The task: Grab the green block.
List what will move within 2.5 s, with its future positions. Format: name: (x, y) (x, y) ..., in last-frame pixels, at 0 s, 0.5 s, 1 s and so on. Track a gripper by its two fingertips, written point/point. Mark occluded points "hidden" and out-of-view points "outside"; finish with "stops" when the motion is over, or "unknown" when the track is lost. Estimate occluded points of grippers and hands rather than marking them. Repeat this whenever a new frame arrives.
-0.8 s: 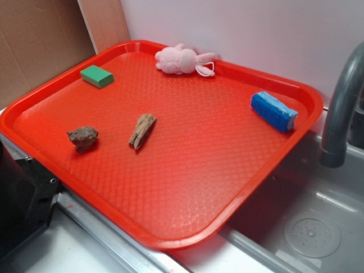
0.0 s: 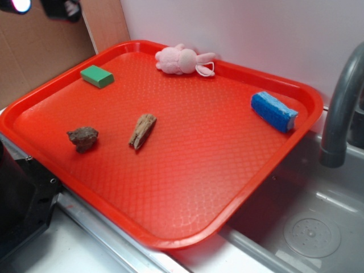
green block: (97, 76) (97, 76) (97, 76) (99, 75) (107, 69) (98, 75)
robot's right gripper: (26, 14)/(67, 19) (49, 28)/(93, 19) (64, 62)/(101, 49) (82, 78)/(115, 64) (97, 80)/(125, 69) (96, 66)/(123, 62)

